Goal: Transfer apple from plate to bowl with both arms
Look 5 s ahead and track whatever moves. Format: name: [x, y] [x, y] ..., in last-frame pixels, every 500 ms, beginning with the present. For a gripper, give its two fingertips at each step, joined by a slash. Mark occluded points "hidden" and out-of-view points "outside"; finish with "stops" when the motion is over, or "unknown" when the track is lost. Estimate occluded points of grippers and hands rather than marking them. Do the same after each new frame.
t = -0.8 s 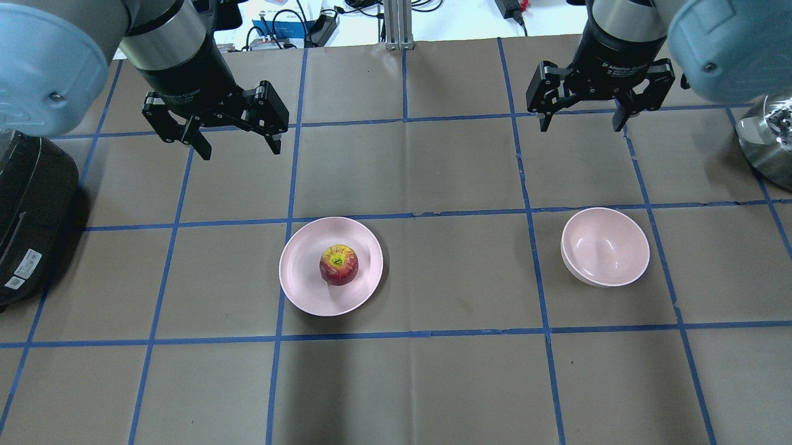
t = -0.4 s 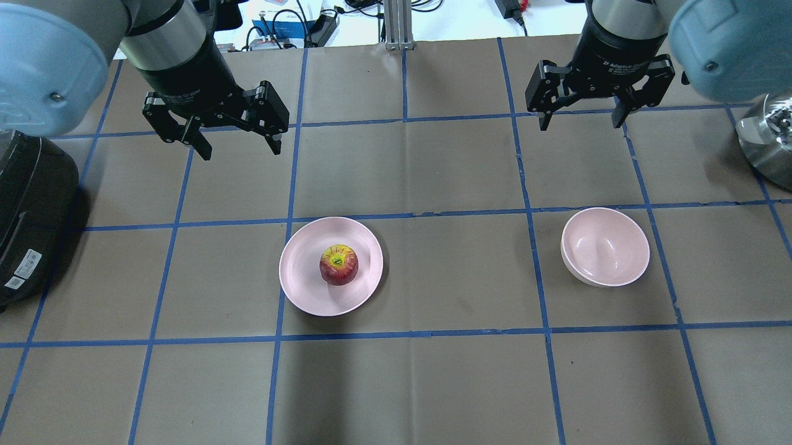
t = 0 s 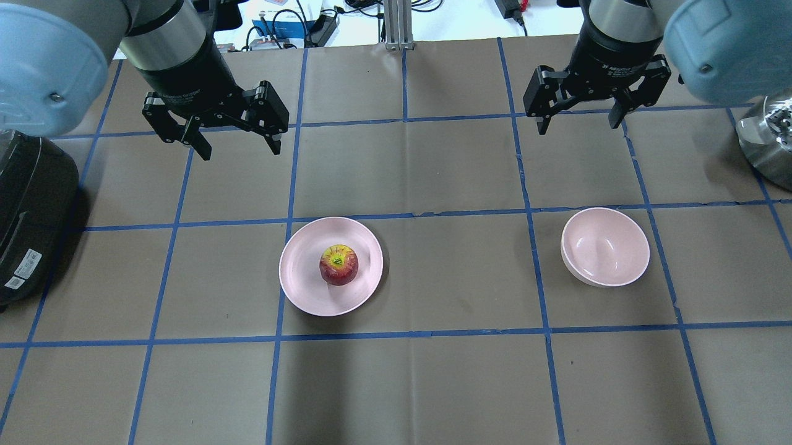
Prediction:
pink bowl: [605, 247] [605, 247] [605, 247] [605, 247] [605, 247] [605, 247] [606, 248] [597, 242] [561, 235] [503, 234] [477, 236]
robot's left gripper: [212, 155]/[276, 150] [213, 155]/[276, 150] [214, 156]/[277, 151] [218, 164]/[281, 160] [218, 165]/[280, 161] [219, 166]/[282, 161] [250, 185]/[311, 177] [285, 223]/[338, 217] [313, 250]/[360, 244] [323, 262]/[368, 259] [326, 264]/[360, 264]
robot's right gripper: [543, 128]/[609, 124] [542, 129]/[607, 125] [573, 148]/[635, 143] [609, 185]/[663, 181] [628, 227]/[677, 225] [625, 246]/[671, 245] [633, 253]/[658, 252] [642, 251]/[644, 251] [598, 230]/[600, 230] [534, 235]/[536, 236] [511, 237]/[516, 238]

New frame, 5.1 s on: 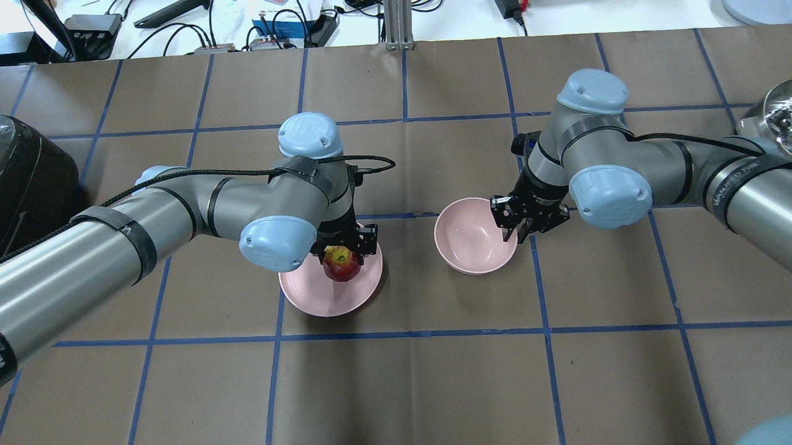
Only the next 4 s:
red apple: [342, 262] [381, 238] [437, 223] [476, 238] [470, 243] stops
robot's left gripper: [325, 261]/[360, 261] [339, 234]/[376, 230] [420, 226]/[454, 214] [457, 244]/[490, 229] [451, 242]/[495, 224] [396, 208]/[448, 194] [281, 174]/[342, 169] [214, 154]/[278, 151] [202, 149]/[267, 146]
robot's right gripper: [509, 235]/[517, 237] [511, 178]/[556, 182] [551, 101]/[612, 102] [587, 105]/[654, 106] [611, 116]/[678, 117] [607, 120]/[674, 121] [571, 114]/[635, 116] [548, 115]/[612, 116] [540, 118]/[604, 118]

